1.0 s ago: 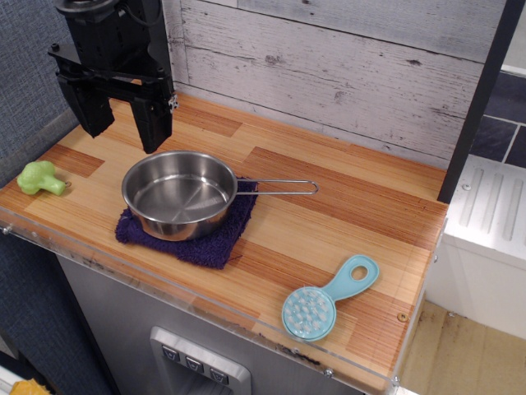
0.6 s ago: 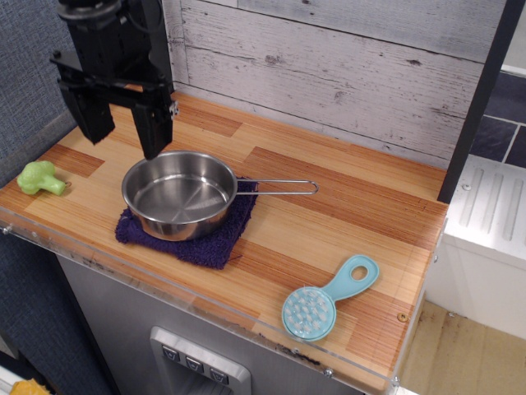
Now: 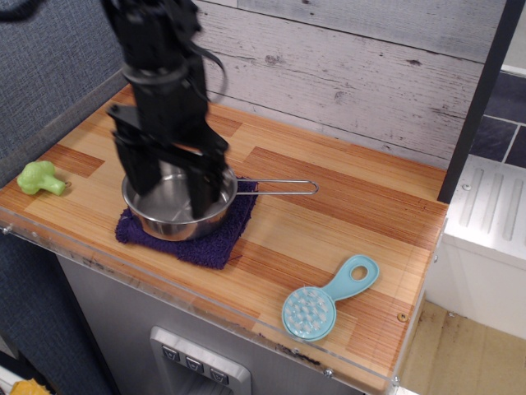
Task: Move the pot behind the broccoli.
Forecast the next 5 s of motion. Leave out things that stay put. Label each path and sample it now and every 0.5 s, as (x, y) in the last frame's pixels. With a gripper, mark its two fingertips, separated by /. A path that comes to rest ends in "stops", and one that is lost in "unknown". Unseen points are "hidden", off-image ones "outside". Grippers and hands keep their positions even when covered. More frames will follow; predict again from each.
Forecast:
steel pot with wire handle: (182, 195) (182, 195) (182, 195) (164, 194) (146, 193) (140, 146) (138, 139) (123, 134) (120, 138) stops
black robot gripper: (144, 193)/(200, 216) (171, 214)/(213, 238) (186, 225)/(208, 241) (176, 211)/(193, 223) (166, 197)/(178, 205) (162, 150)/(173, 156) (163, 147)/(173, 153) (149, 148)/(160, 154) (142, 152)/(164, 164) (121, 134)/(167, 151) (130, 138)/(183, 158)

